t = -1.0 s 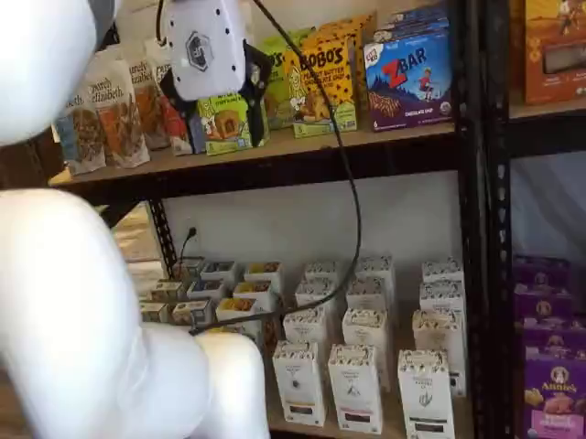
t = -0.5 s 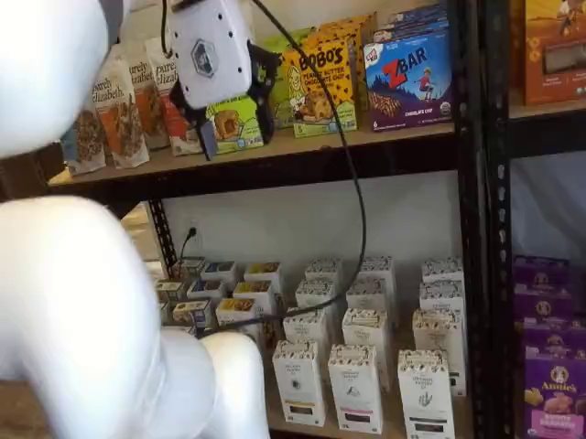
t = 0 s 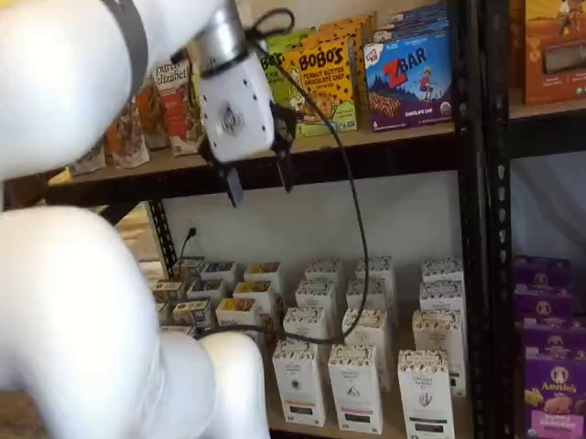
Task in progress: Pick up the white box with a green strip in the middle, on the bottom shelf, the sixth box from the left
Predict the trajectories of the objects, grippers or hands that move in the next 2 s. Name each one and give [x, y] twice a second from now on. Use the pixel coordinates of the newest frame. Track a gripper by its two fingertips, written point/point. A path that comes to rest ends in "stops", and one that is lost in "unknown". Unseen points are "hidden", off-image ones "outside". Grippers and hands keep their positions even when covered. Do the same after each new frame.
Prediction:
gripper: [239, 196]/[287, 183] [268, 259]/[312, 251] [291, 308]/[333, 303] [319, 343]/[359, 338] [346, 362]/[385, 360]

